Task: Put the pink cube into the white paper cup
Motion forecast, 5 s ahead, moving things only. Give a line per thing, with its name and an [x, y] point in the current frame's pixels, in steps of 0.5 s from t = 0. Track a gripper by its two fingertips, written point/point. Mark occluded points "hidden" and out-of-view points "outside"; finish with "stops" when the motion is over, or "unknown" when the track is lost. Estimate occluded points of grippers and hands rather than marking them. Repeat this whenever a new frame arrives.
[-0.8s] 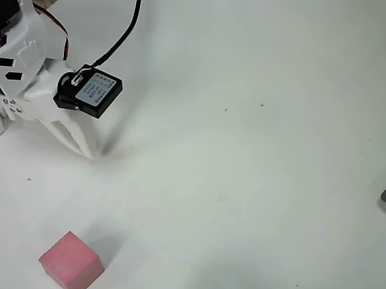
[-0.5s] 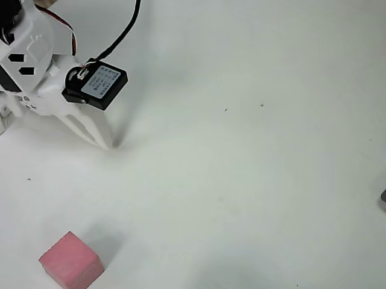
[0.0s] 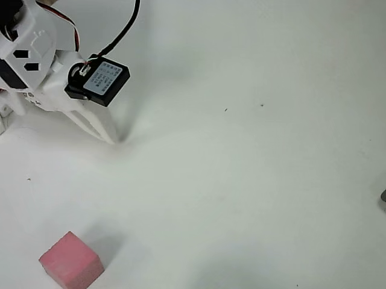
pink cube: [71, 261] [71, 261] [71, 261] [71, 261] [71, 261] [71, 261] [73, 262] [75, 263] [79, 263] [88, 259] [105, 263]
white robot gripper: [110, 143]/[116, 143] [97, 146]/[103, 148] [77, 173]/[90, 176] [60, 196]/[83, 202] [48, 214]/[83, 226] [36, 232]/[83, 250] [43, 239]/[89, 258] [49, 246]/[96, 266] [56, 251]/[103, 271] [63, 247]/[113, 266] [77, 252]/[131, 270]

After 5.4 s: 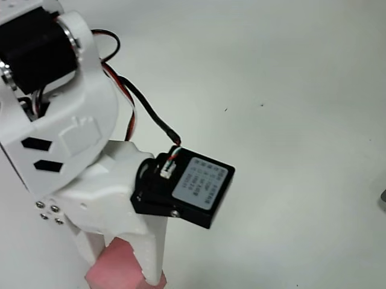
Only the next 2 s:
pink cube: [125, 275] [141, 285] hidden hidden hidden
white robot gripper: [96, 267]/[154, 284] [109, 276]/[172, 288] [111, 281]/[179, 288] [112, 286]/[186, 288] [113, 288]/[190, 288]

